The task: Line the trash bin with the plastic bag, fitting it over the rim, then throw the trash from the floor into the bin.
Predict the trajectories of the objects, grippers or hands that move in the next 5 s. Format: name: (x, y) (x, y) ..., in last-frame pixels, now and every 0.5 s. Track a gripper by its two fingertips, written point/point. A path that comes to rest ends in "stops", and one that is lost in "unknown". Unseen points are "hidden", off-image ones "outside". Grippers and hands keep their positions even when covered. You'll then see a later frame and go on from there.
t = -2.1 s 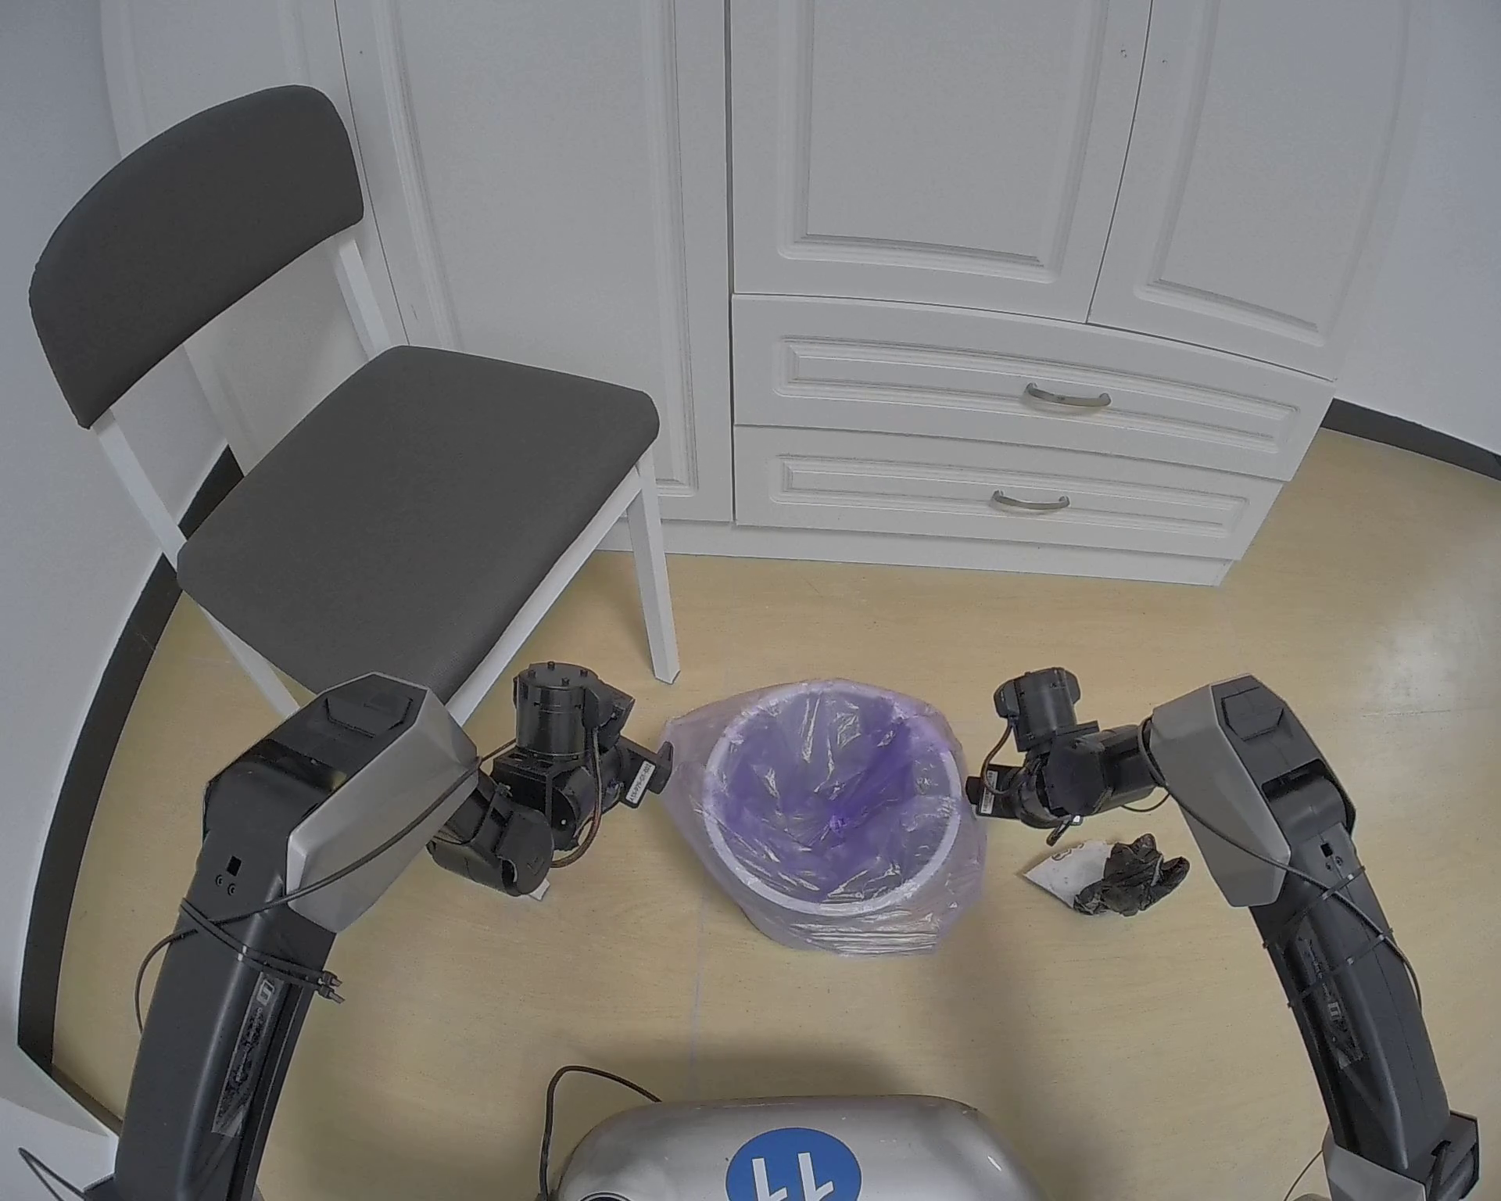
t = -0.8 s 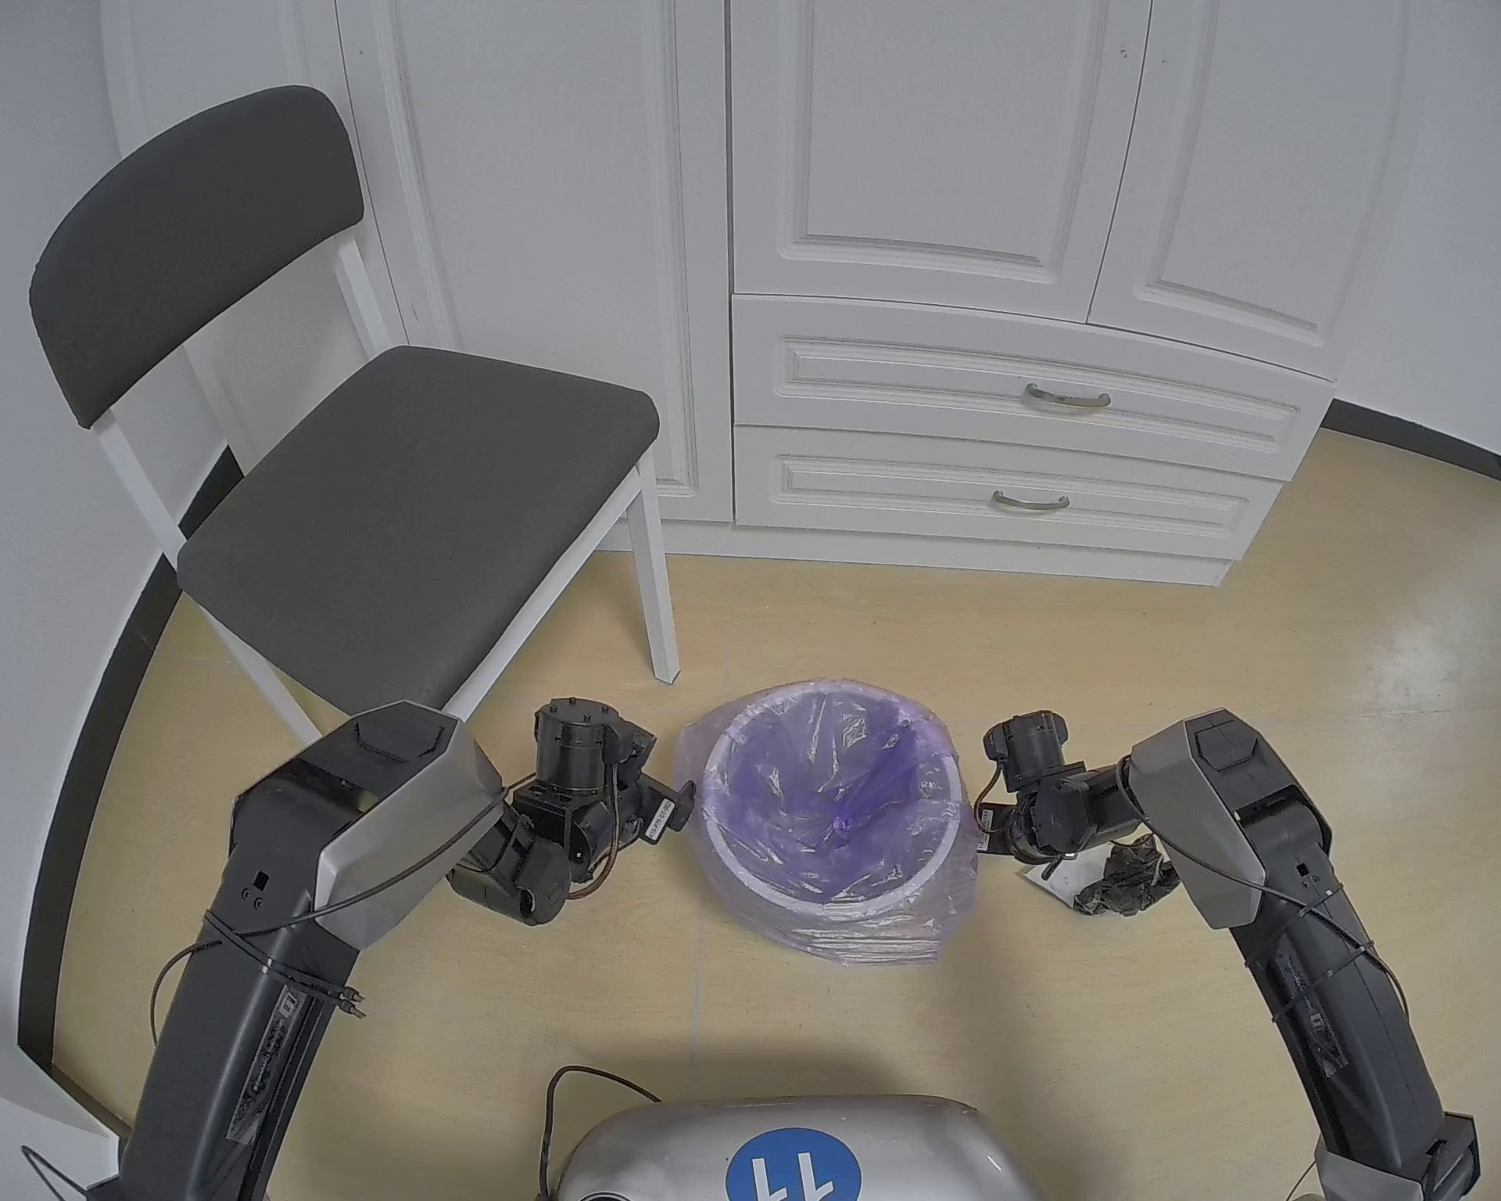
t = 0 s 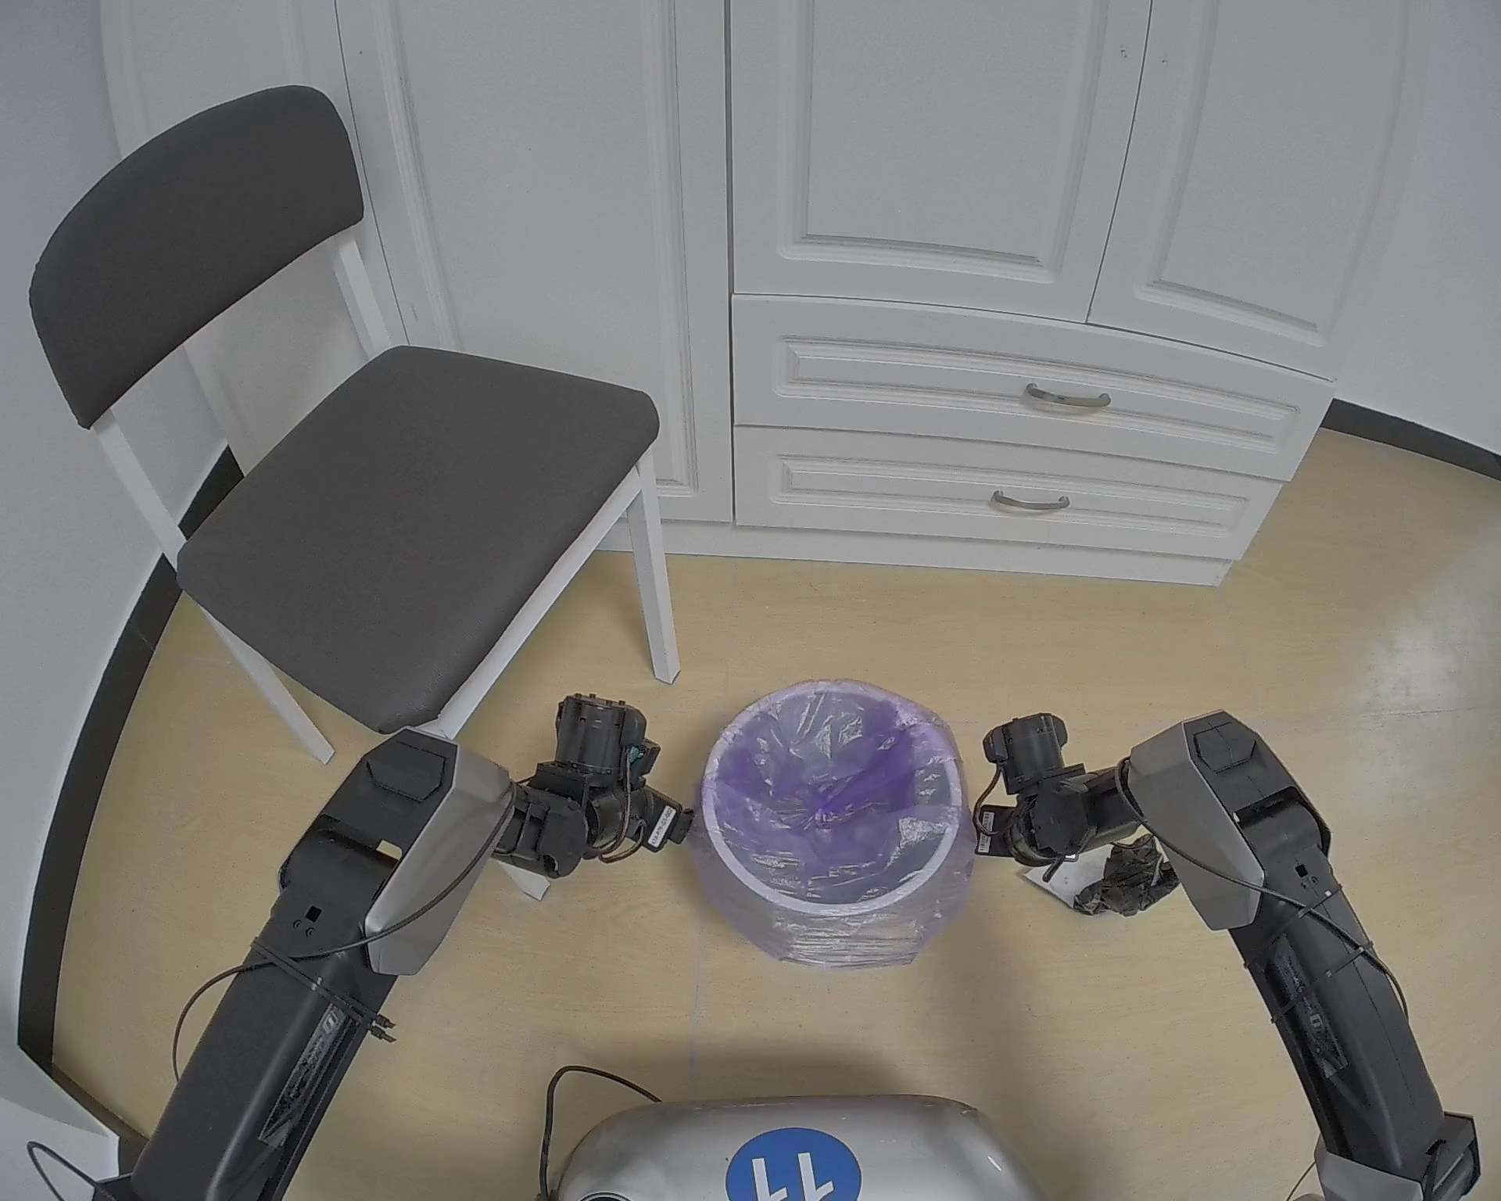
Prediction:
robot's left gripper: (609, 766)/(686, 809) (611, 749)/(690, 788) (590, 739)/(673, 780) (562, 756)/(655, 799) (520, 778)/(630, 818) (452, 778)/(571, 806) (426, 780)/(545, 803) (396, 767)/(516, 785) (389, 765)/(509, 781) stops
robot's right gripper: (978, 834)/(1059, 840) (979, 834)/(1059, 841) (1009, 768)/(1092, 781) (1059, 731)/(1145, 739) (1039, 695)/(1138, 693) (926, 792)/(1030, 777) (907, 765)/(1006, 743) (921, 772)/(1013, 750) (931, 772)/(1023, 753) (908, 804)/(1005, 777) (921, 822)/(1016, 791)

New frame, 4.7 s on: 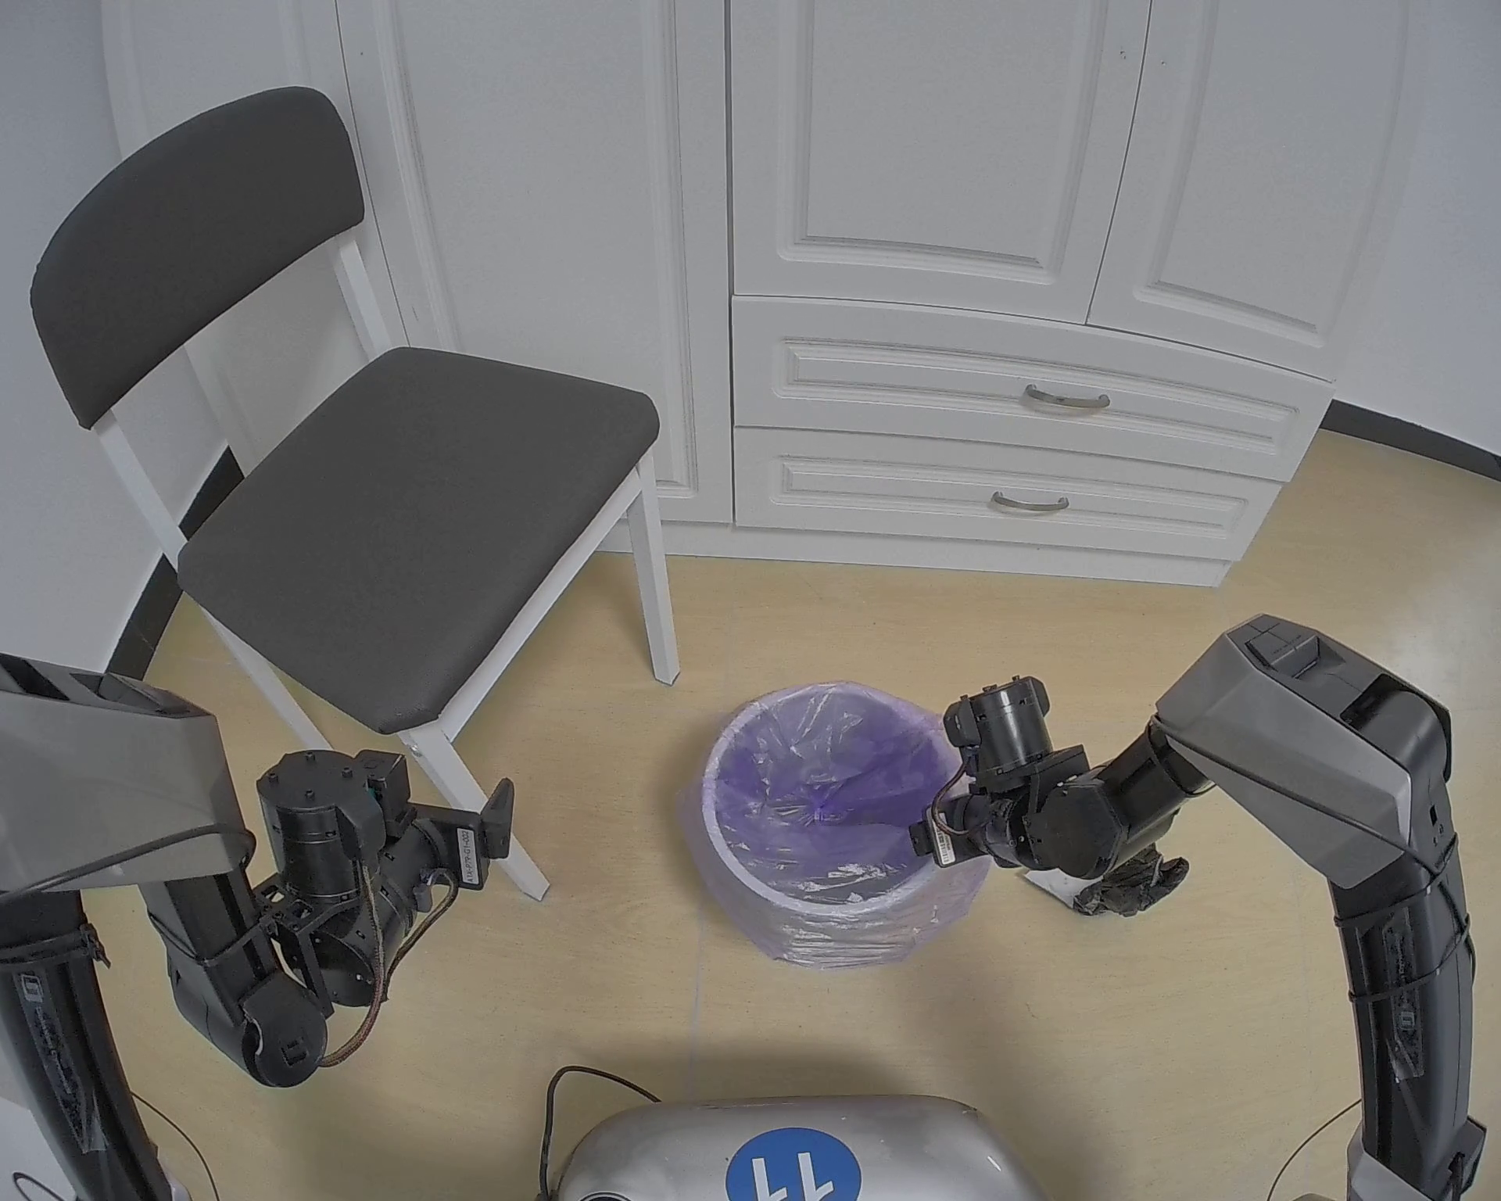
purple plastic bag: (837, 823) (837, 823) (837, 823) (837, 818) (835, 806) (836, 813) (832, 813) (829, 814) (824, 810) (813, 800) (817, 798)
round trash bin: (833, 807) (833, 807) (833, 807) (833, 804) (834, 792) (827, 799) (818, 795) (818, 795) (814, 791) (804, 781) (810, 779)
robot's left gripper: (382, 768)/(502, 784) (382, 769)/(502, 785) (381, 771)/(500, 787) (381, 770)/(500, 786) (379, 771)/(498, 786) (379, 777)/(498, 793) (391, 776)/(512, 794) (400, 778)/(521, 797) (399, 778)/(520, 797) (399, 781)/(520, 800) (420, 788)/(543, 812)
robot's right gripper: (921, 827)/(1016, 795) (904, 791)/(1002, 771) (882, 769)/(978, 761) (877, 742)/(969, 747) (880, 717)/(971, 727) (897, 745)/(990, 747) (941, 697)/(1036, 699) (968, 753)/(1056, 745) (944, 752)/(1030, 755) (918, 748)/(997, 772) (933, 753)/(1011, 778)

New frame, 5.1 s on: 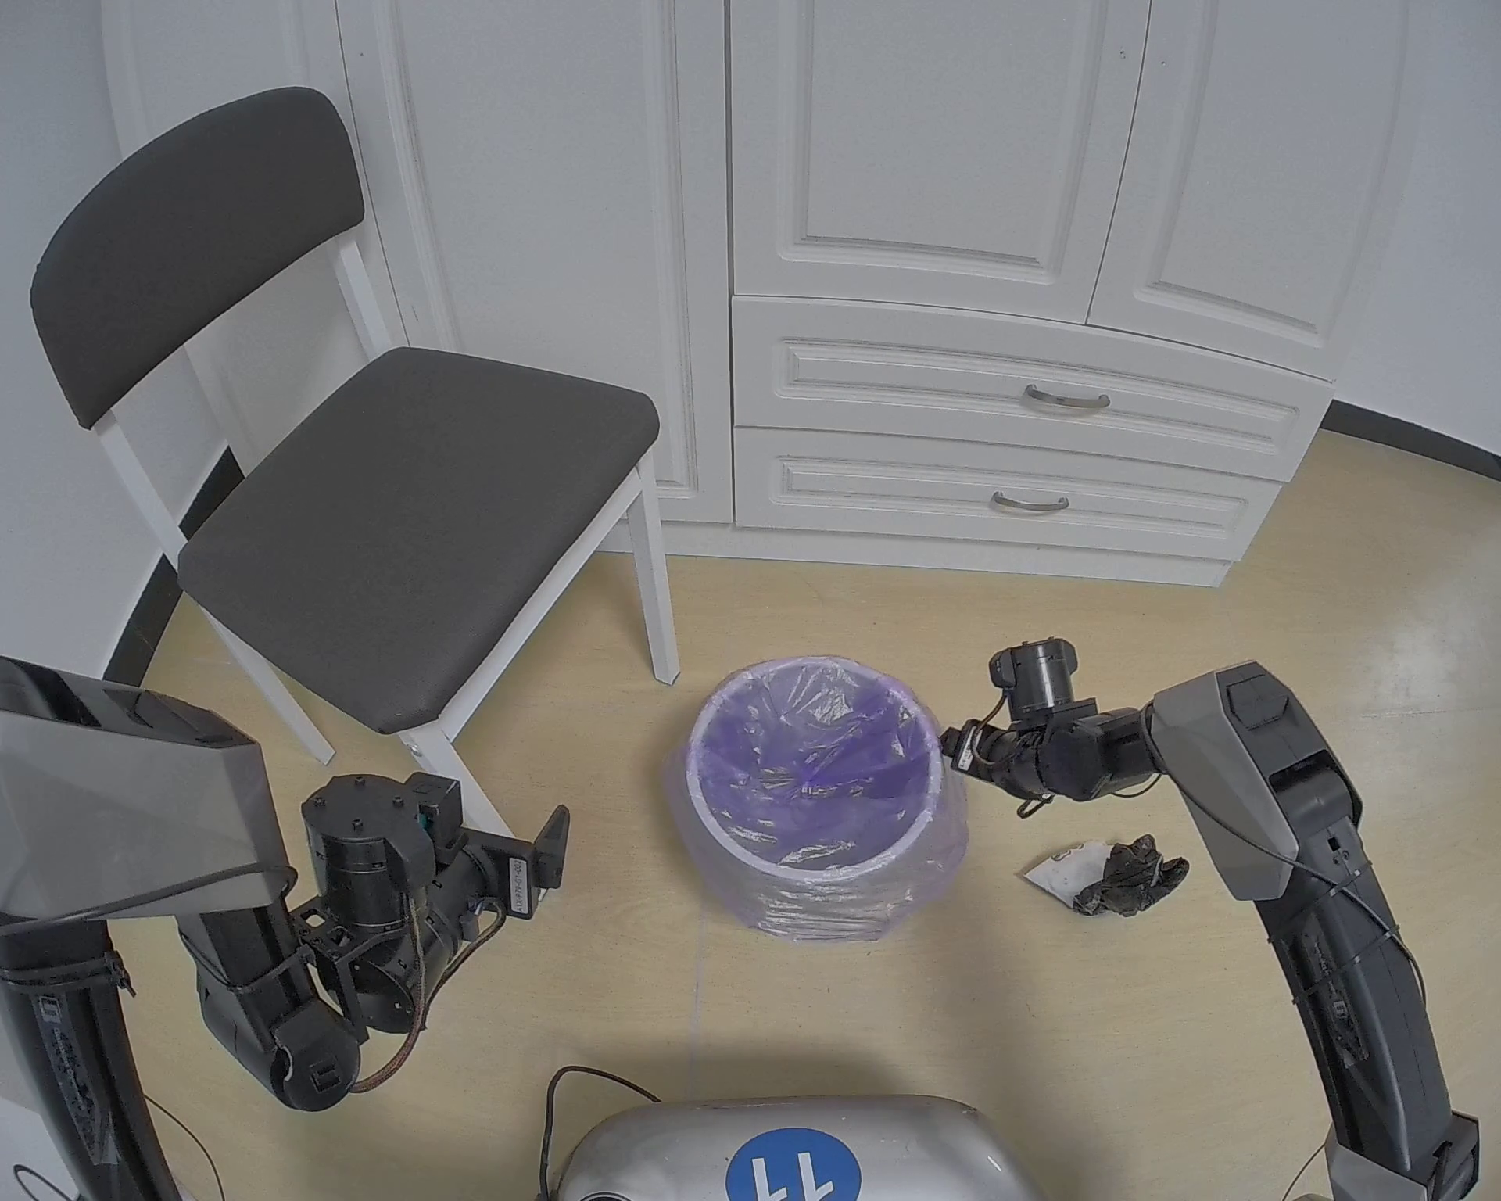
robot's left gripper: (433, 785)/(557, 810) (500, 784)/(610, 813) (535, 744)/(629, 770) (583, 723)/(670, 752) (598, 785)/(676, 821) (600, 744)/(680, 779) (545, 714)/(630, 751) (575, 671)/(663, 704) (585, 700)/(672, 734) (573, 717)/(664, 754) (567, 657)/(659, 690)
robot's right gripper: (945, 747)/(1022, 776) (972, 715)/(1038, 764) (974, 704)/(1038, 756) (974, 702)/(1038, 754) (970, 706)/(1035, 755) (964, 709)/(1030, 756) (953, 657)/(1013, 709) (926, 673)/(991, 720) (929, 724)/(1003, 757) (945, 733)/(1022, 759) (935, 679)/(1008, 714)

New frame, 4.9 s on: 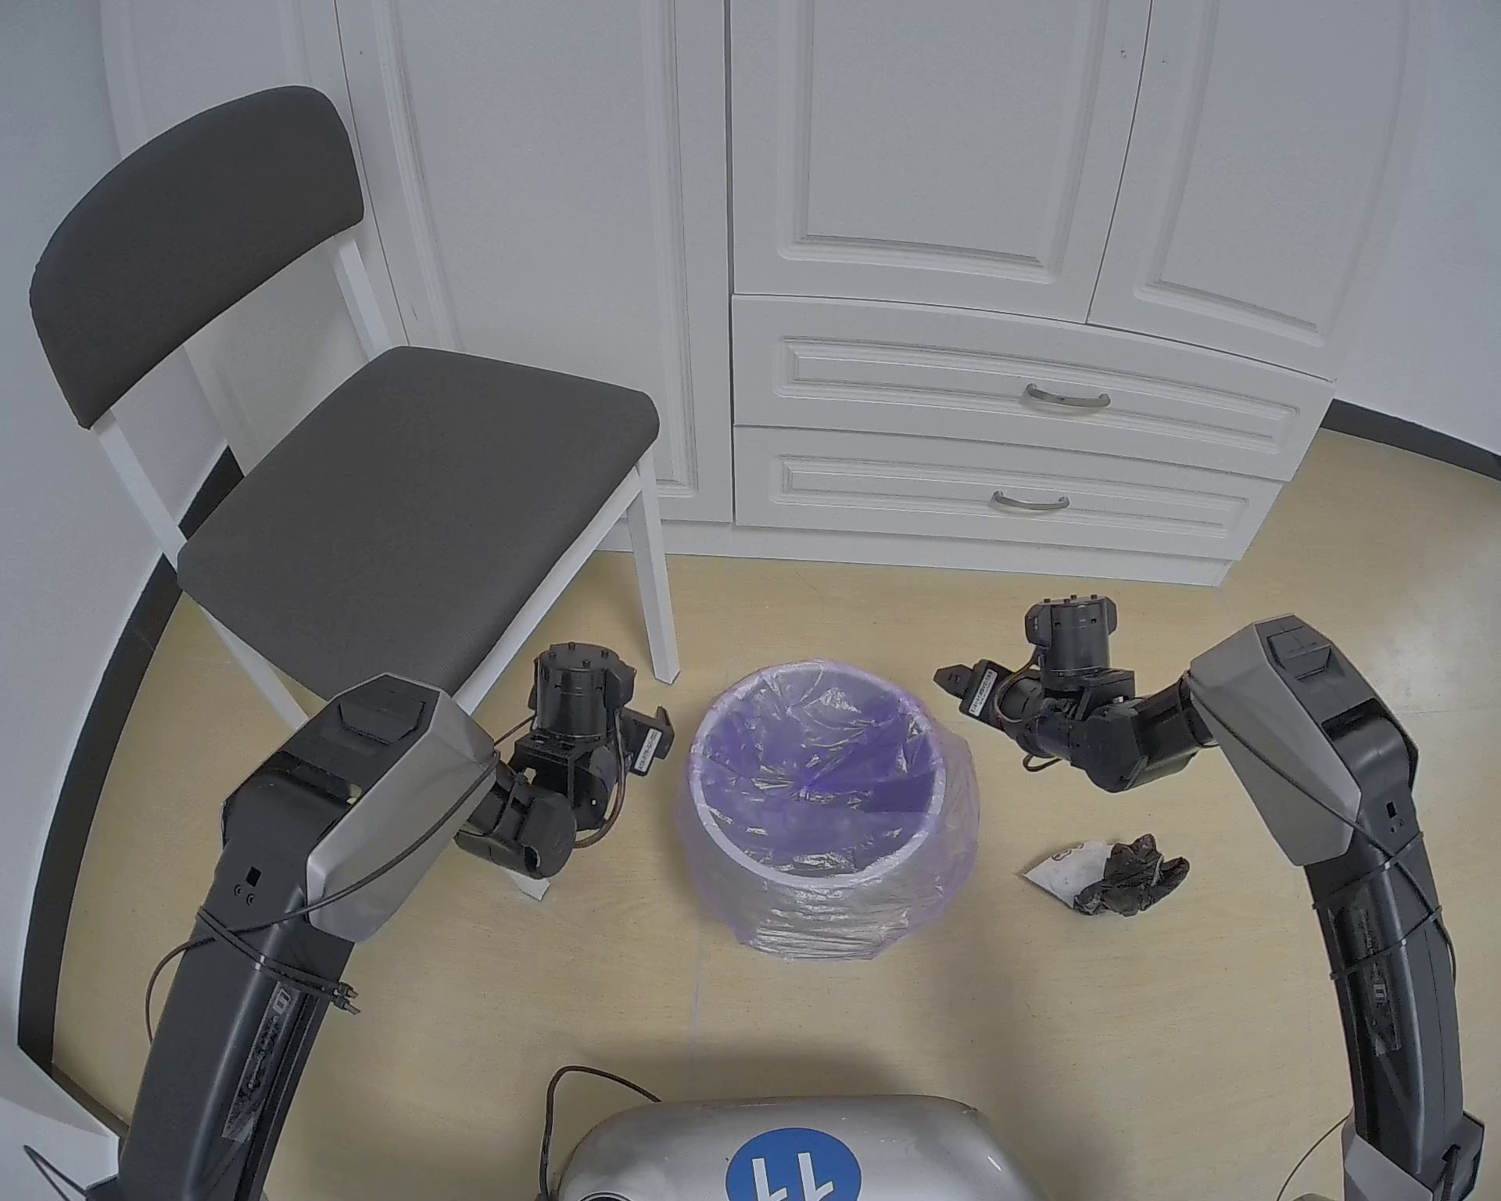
purple plastic bag: (823, 809) (823, 823) (811, 864) (807, 880) stops
round trash bin: (816, 786) (821, 805) (802, 843) (795, 858) stops
robot's left gripper: (564, 674)/(655, 709) (602, 664)/(691, 697) (609, 677)/(698, 709) (568, 683)/(657, 717) (547, 688)/(645, 733) (565, 674)/(695, 720) (398, 603)/(567, 626) (186, 610)/(325, 602) (170, 612)/(305, 605) (190, 638)/(326, 643) (201, 652)/(337, 661)
robot's right gripper: (942, 678)/(1017, 713) (908, 699)/(983, 732) (913, 743)/(992, 764) (933, 725)/(1012, 745) (990, 745)/(1078, 740) (1066, 784)/(1159, 768) (1117, 793)/(1202, 799) (1098, 778)/(1177, 798) (1078, 771)/(1152, 780) (1095, 846)/(1166, 848) (1084, 864)/(1156, 863)

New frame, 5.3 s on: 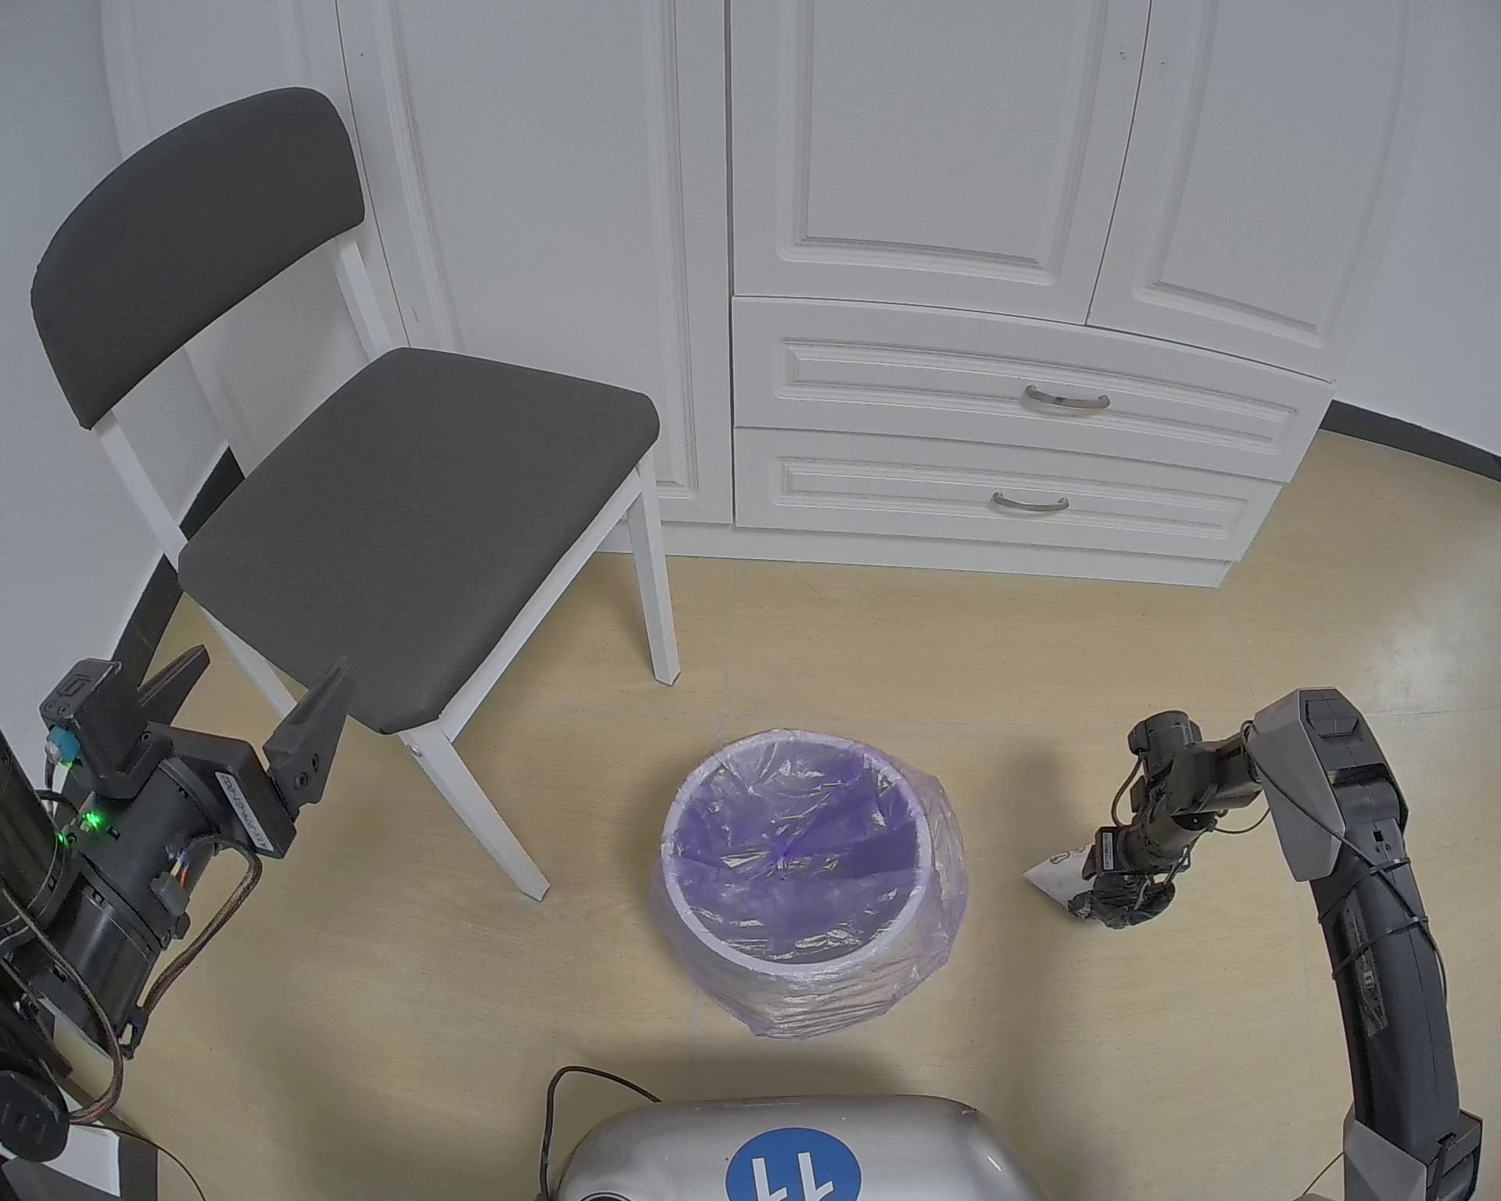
crumpled black and white trash: (1102, 887) (1109, 858) (1116, 800) (1145, 705) (1202, 631) (1141, 654) (994, 691) (864, 754) (824, 807) (814, 826) (804, 823)
robot's left gripper: (203, 656)/(340, 667) (203, 647)/(342, 660) (190, 632)/(331, 648) (173, 610)/(313, 626) (167, 603)/(309, 624) (146, 588)/(286, 607) (135, 592)/(274, 613) (141, 595)/(275, 621) (139, 594)/(272, 618) (132, 590)/(265, 611) (129, 591)/(260, 610)
robot's right gripper: (1091, 876)/(1147, 874) (1127, 867)/(1131, 866) (1143, 792)/(1148, 792) (1163, 700)/(1168, 701) (1241, 609)/(1246, 608) (1199, 654)/(1204, 647) (1040, 670)/(1040, 663) (854, 732)/(853, 725) (857, 816)/(855, 810) (830, 811)/(828, 806) (818, 809)/(817, 804)

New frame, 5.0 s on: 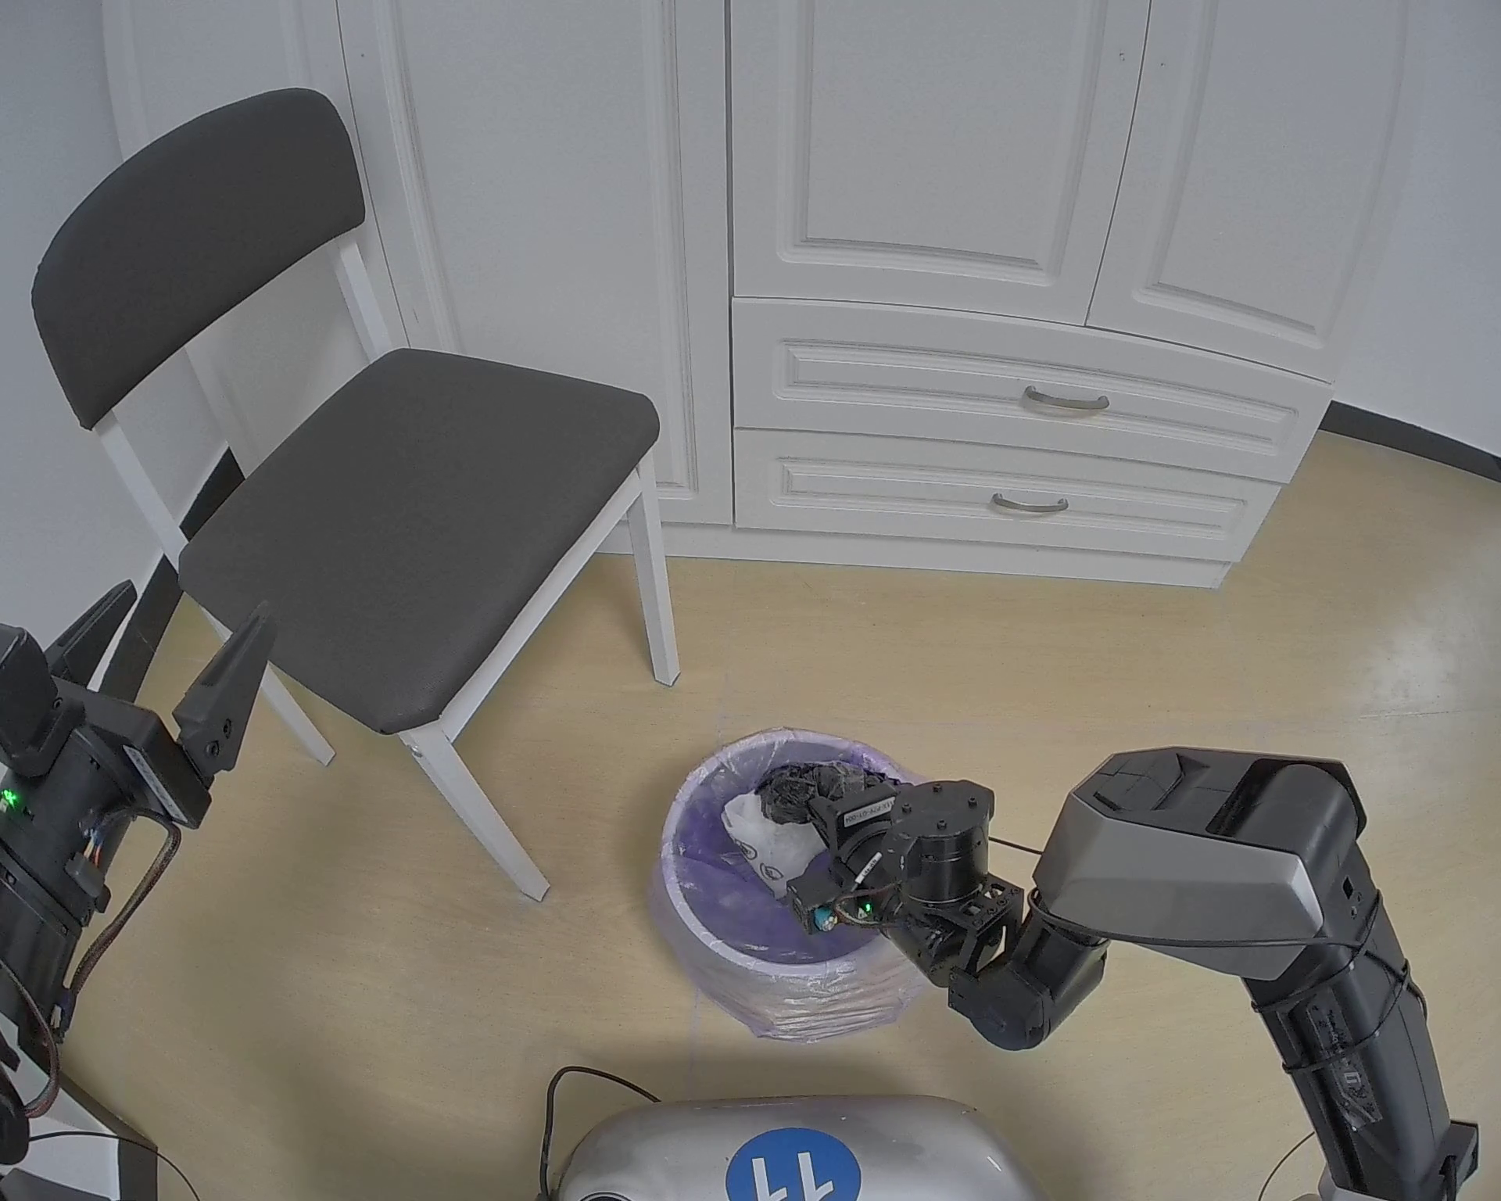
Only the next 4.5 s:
crumpled black and white trash: (804, 823) (804, 823) (817, 839) (830, 855) stops
robot's left gripper: (129, 591)/(260, 610) (128, 592)/(258, 610) (131, 596)/(262, 614) (131, 597)/(262, 617) (132, 601)/(263, 620) (106, 589)/(233, 600) (14, 610)/(124, 614) outside/(19, 854) (9, 992)/(95, 1000) (39, 996)/(131, 1026)
robot's right gripper: (818, 809)/(817, 804) (816, 807)/(816, 802) (829, 866)/(820, 811) (818, 847)/(809, 747) (842, 701)/(879, 578) (1124, 494)/(1250, 411) outside outside (1435, 983)/outside (1397, 1023)/(1477, 969)

